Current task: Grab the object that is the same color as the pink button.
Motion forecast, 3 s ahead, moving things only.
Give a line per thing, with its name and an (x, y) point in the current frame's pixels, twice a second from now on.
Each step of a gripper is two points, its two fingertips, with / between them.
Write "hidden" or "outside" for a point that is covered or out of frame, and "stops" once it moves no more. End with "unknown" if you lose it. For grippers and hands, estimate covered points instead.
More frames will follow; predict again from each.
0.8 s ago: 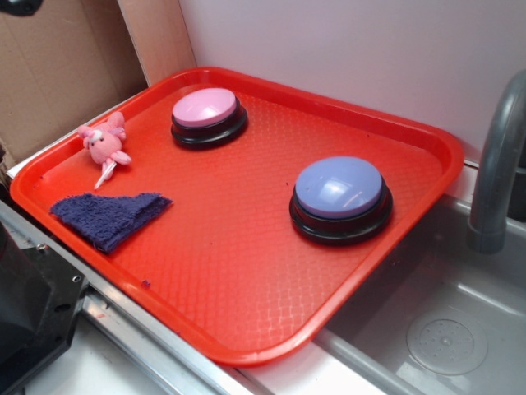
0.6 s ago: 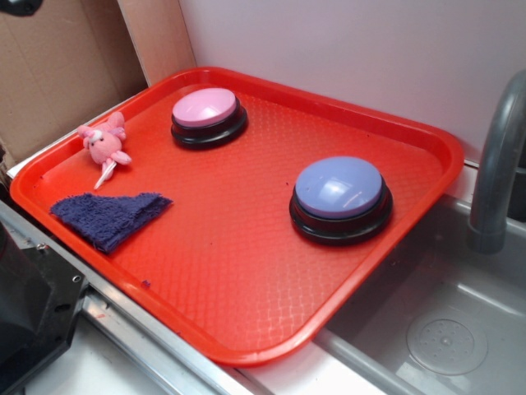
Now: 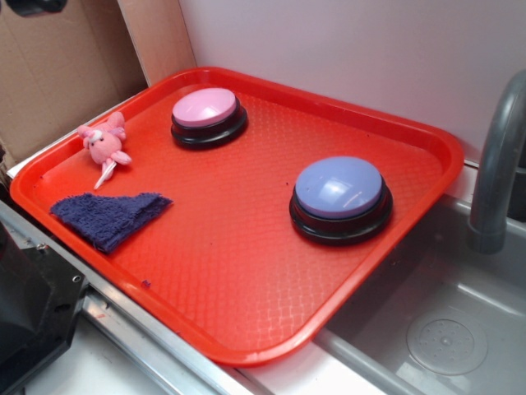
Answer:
pink plush toy: (105, 146) (105, 146) (105, 146) (105, 146) (108, 146) (105, 136) (94, 117)
robot's right gripper: outside/(47, 12) (12, 67)/(75, 49) (58, 108)/(115, 86) (76, 135)/(127, 111) (93, 160)/(142, 141) (106, 160)/(140, 147) (94, 130)/(127, 121)

